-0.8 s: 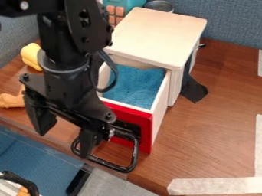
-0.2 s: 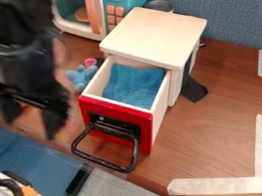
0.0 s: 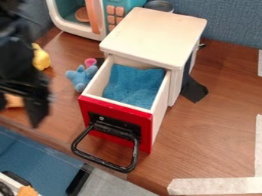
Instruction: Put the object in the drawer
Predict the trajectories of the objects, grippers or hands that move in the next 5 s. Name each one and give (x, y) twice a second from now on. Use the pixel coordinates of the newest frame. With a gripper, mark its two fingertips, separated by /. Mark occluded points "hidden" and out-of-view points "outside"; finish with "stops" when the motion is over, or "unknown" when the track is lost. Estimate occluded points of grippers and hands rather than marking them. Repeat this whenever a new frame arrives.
black robot gripper: (0, 111)/(34, 127) (0, 103)/(17, 115) (0, 97)/(5, 107) (0, 91)/(1, 99) (0, 82)/(0, 88) (0, 85)/(6, 90) (0, 88)/(18, 92) (2, 92)/(27, 95) (3, 93)/(28, 97) (4, 94)/(29, 99) (4, 95)/(29, 101)

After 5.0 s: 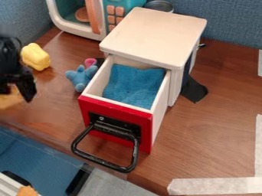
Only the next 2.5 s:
toy chicken wing: (14, 96) (27, 87) (39, 77) (71, 79) (102, 82) (128, 84)
black robot gripper: (4, 95)/(29, 101) (16, 84)/(46, 91) (29, 72)/(64, 81) (59, 75)/(94, 82) (90, 77)/(124, 84) (114, 79)/(147, 85)

